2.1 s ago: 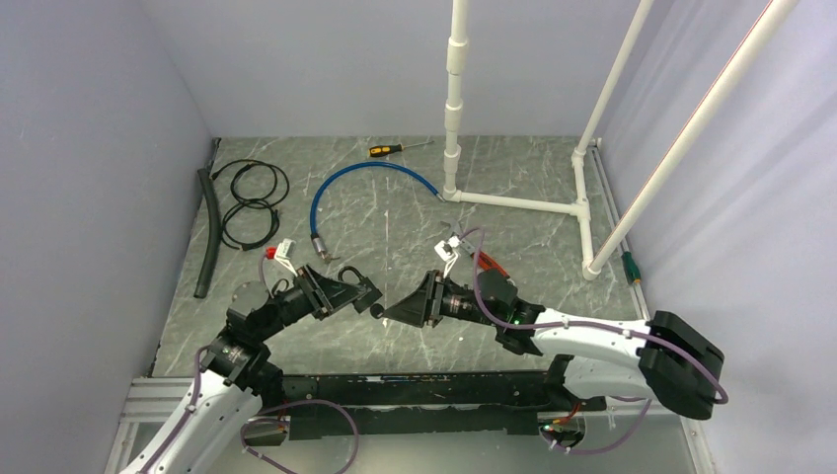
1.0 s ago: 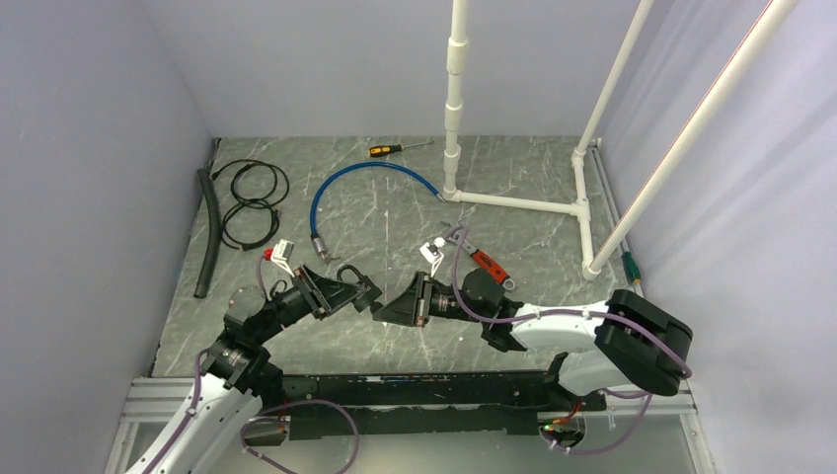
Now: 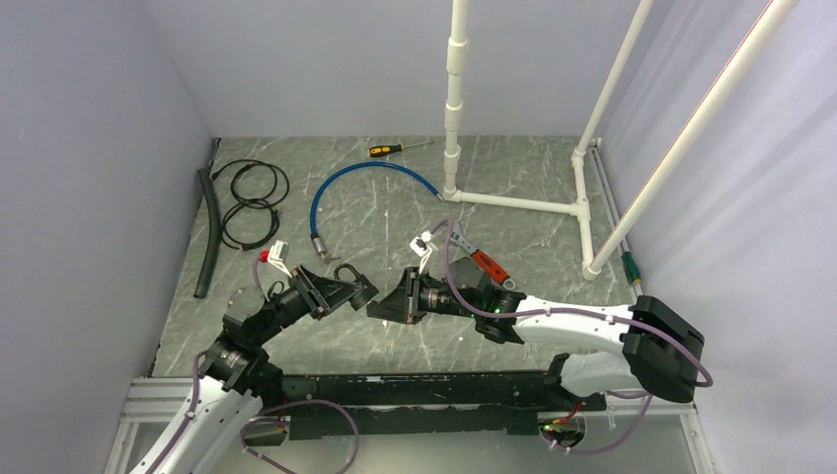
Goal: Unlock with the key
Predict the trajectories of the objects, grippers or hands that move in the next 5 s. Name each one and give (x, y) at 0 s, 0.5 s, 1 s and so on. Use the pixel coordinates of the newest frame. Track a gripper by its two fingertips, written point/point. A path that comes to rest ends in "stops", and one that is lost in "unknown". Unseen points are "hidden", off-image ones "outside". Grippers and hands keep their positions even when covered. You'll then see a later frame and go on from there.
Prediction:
black padlock: (357, 287) (356, 284) (352, 280) (347, 285) (336, 282) (330, 284) (338, 286) (351, 281) (356, 277) stops
black-headed key: (371, 306) (370, 305) (368, 305) (364, 313) (357, 312) (352, 314) (361, 313) (375, 304) (381, 298) (381, 301) hidden
robot's left gripper: (359, 287)/(361, 285) (359, 285)/(361, 283) (356, 278)/(357, 280) (351, 281)/(350, 287) (345, 278)/(343, 288) (340, 278)/(337, 290) (345, 283)/(343, 293) (356, 279)/(357, 285) (360, 275)/(361, 279) (360, 279)/(361, 282) (361, 283)/(361, 286)
robot's right gripper: (370, 311)/(371, 311) (369, 310)/(370, 310) (362, 311)/(363, 310) (358, 319)/(357, 317) (351, 319)/(350, 319) (343, 320)/(342, 319) (358, 328)/(344, 320) (372, 328)/(367, 307) (372, 337)/(378, 314) (374, 324)/(383, 301) (368, 314)/(375, 296)

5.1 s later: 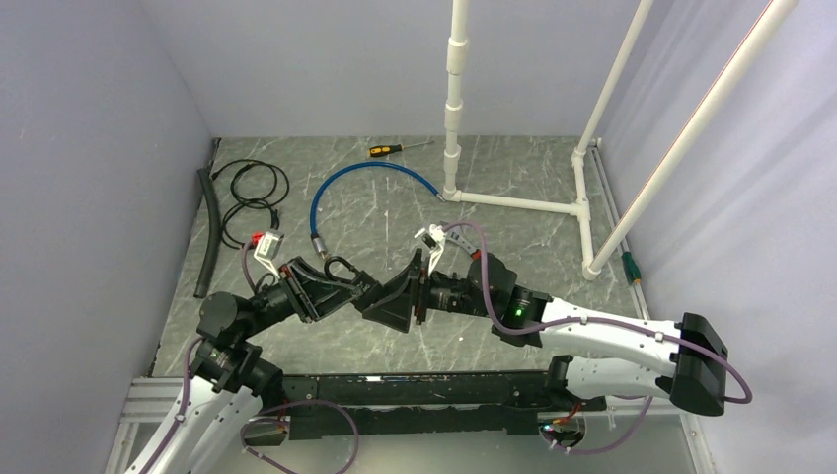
black padlock: (357, 284) (354, 285) (352, 289) (357, 302) (362, 306) (367, 306) (376, 308) (379, 313) hidden (388, 312) (390, 313)
robot's left gripper: (361, 284)/(361, 287) (360, 286)/(360, 289) (358, 290)/(358, 293) (341, 291)/(348, 302) (343, 290)/(352, 291) (356, 287)/(357, 287) (361, 292)/(362, 291) (364, 302)/(366, 300) (356, 312)/(371, 301) (351, 320)/(367, 309) (324, 315)/(346, 303)
robot's right gripper: (363, 313)/(371, 295) (356, 307)/(362, 293) (355, 306)/(358, 299) (363, 318)/(367, 311) (366, 321)/(370, 314) (372, 322)/(377, 316) (379, 322)/(387, 314) (384, 326)/(393, 317) (395, 320)/(403, 310) stops

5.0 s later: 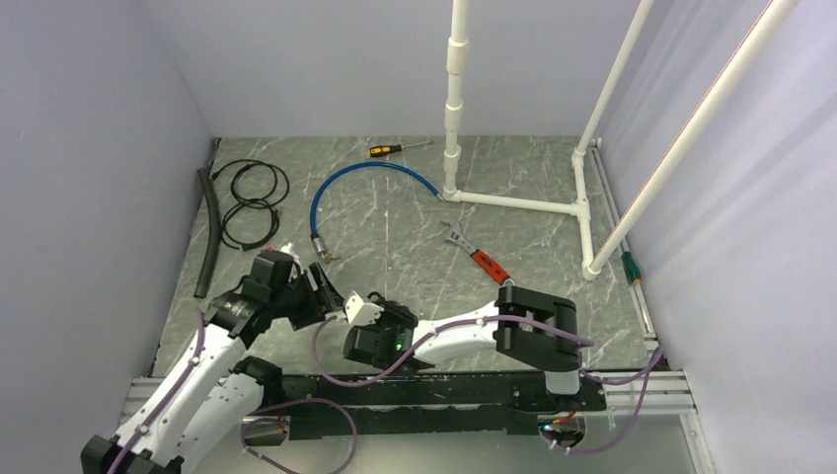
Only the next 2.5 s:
robot's left gripper: (325, 316)/(347, 304) (296, 276)/(325, 269) (275, 275)/(311, 270) stops
robot's right gripper: (397, 317)/(403, 308) (400, 316)/(405, 307) (393, 333)/(406, 309) (388, 313)/(409, 293) (431, 297)/(461, 278) (442, 298)/(474, 285)

